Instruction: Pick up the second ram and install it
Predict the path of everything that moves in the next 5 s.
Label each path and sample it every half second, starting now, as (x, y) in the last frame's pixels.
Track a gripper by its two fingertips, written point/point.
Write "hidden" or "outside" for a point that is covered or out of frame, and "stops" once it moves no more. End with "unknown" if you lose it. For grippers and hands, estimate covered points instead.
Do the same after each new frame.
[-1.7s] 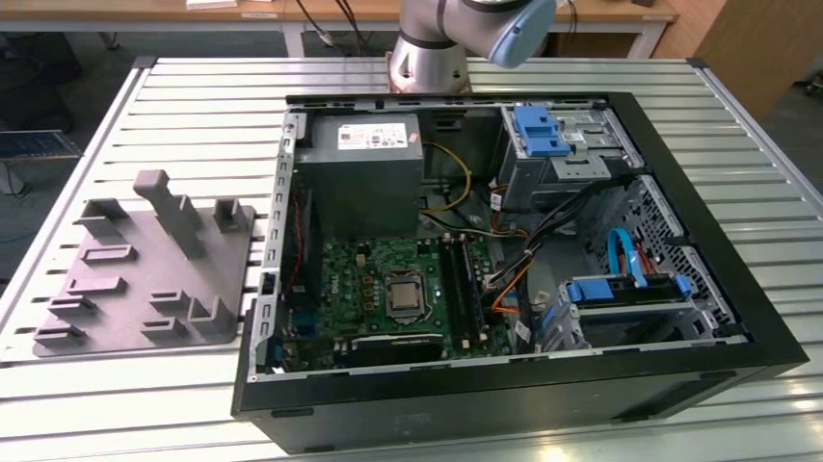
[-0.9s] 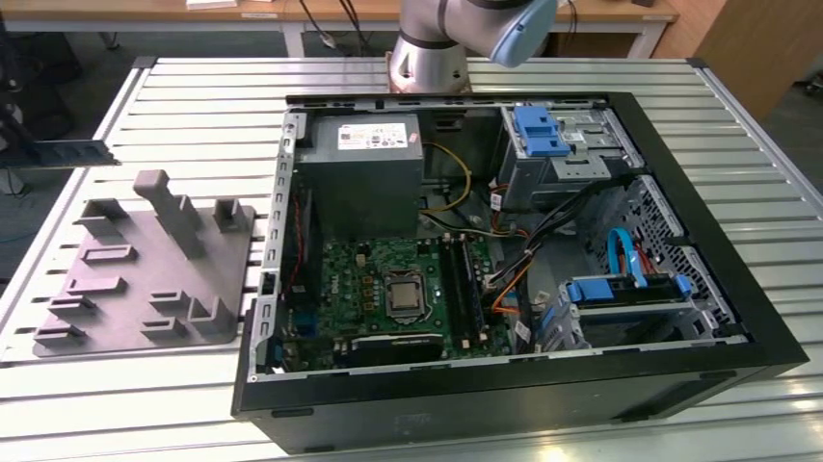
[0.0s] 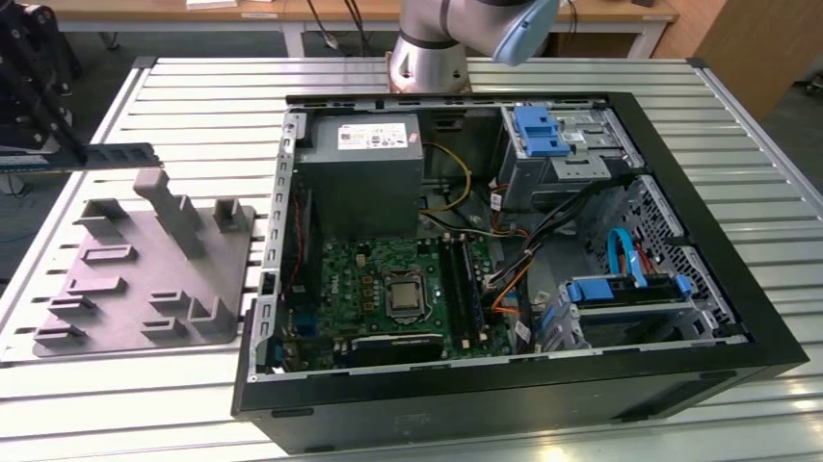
blue RAM stick: (69, 158) (90, 158) (111, 158) (131, 158) (151, 158) (166, 158) (182, 158) (197, 158) (212, 158) (227, 158) (241, 158)
gripper: (82, 173)/(81, 176) (103, 172)/(102, 176) (126, 172)/(125, 176) (147, 172)/(146, 175) (162, 172)/(161, 175) (177, 171)/(176, 175) (192, 171)/(191, 175) (208, 171)/(207, 174) (222, 171)/(222, 174) (236, 170)/(235, 174) (250, 170)/(249, 174)

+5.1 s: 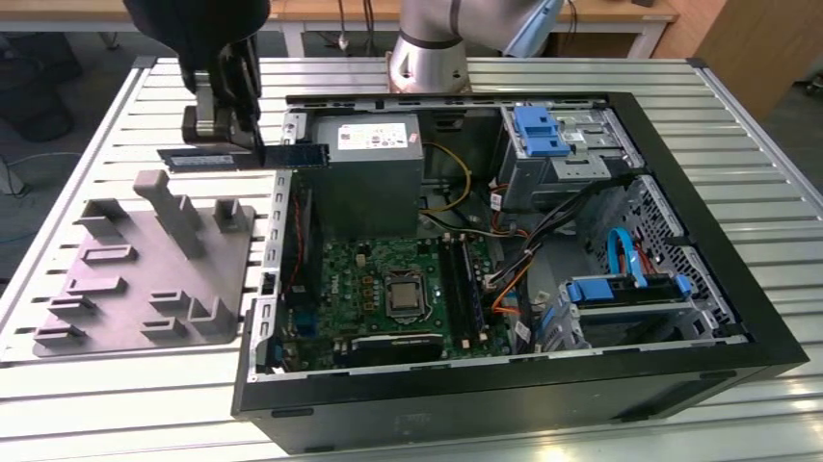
blue RAM stick: (244, 158) (260, 158) (275, 159) (290, 159) (303, 159) (316, 159) (329, 159) (341, 159) (353, 159) (363, 162) (373, 168)
gripper: (252, 170)/(252, 174) (267, 170)/(267, 174) (282, 170)/(282, 174) (296, 170)/(296, 174) (309, 170)/(309, 174) (321, 170)/(321, 174) (334, 171)/(334, 174) (346, 171)/(346, 174) (359, 171)/(359, 174) (369, 172)/(370, 175) (379, 178)/(379, 181)

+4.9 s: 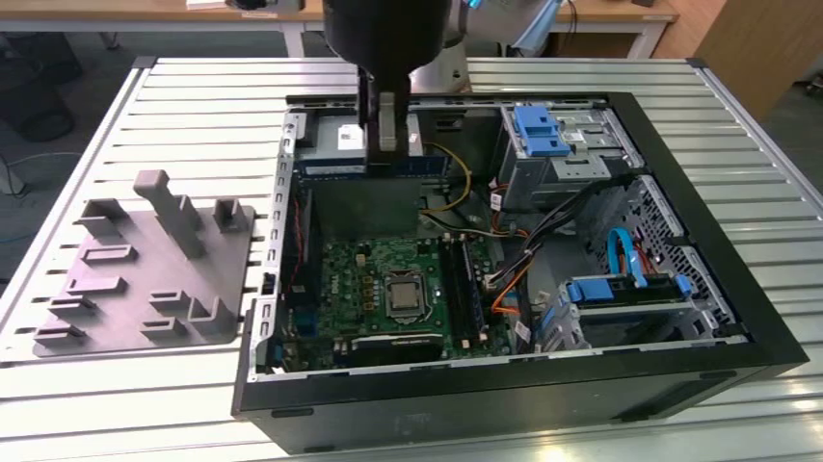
blue RAM stick: (370, 167) (382, 174) (390, 181) (394, 187) (397, 193) (401, 199) (404, 205) (408, 211) (411, 216) (415, 221) (418, 226)
gripper: (376, 177)/(376, 180) (389, 183)/(390, 186) (397, 189)/(397, 193) (401, 195)/(402, 199) (405, 202)/(405, 205) (407, 207)/(407, 210) (409, 212)/(410, 215) (413, 217)/(413, 220) (416, 223)/(416, 226) (419, 227)/(420, 230) (423, 230)/(423, 234)

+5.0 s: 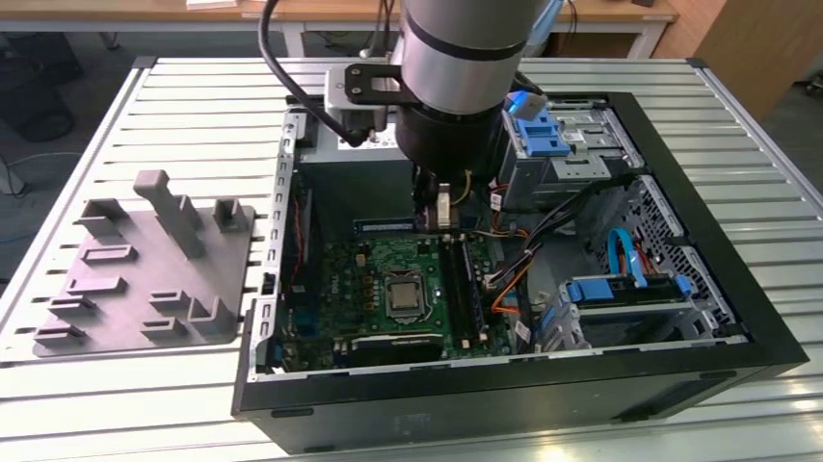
blue RAM stick: (418, 226) (421, 230) (424, 234) (428, 238) (431, 241) (435, 245) stops
gripper: (423, 230)/(423, 234) (425, 234)/(426, 237) (428, 238)/(429, 241) (431, 242)/(432, 245) (437, 245)/(437, 248) stops

